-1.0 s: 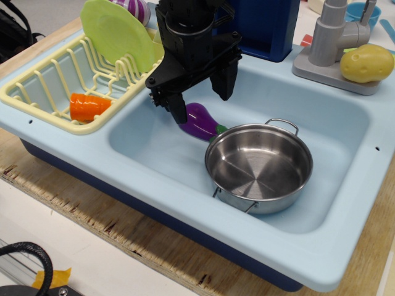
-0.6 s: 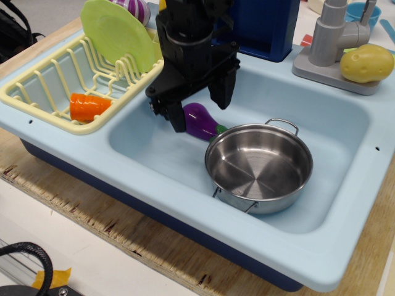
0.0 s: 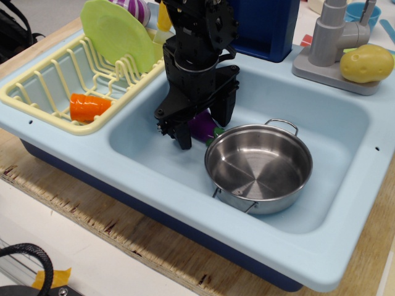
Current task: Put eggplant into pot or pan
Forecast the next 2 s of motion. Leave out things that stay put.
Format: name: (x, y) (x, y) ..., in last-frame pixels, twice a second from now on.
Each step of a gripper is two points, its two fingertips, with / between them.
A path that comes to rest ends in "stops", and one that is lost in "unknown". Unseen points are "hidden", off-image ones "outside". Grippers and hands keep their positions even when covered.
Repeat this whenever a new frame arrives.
purple toy eggplant: (200, 125) (204, 124) (204, 113) (221, 110) (239, 115)
black robot gripper: (186, 148)/(223, 125) (191, 141)/(221, 123) (188, 128)/(218, 110) (202, 127)/(236, 107) (218, 134)/(256, 112)

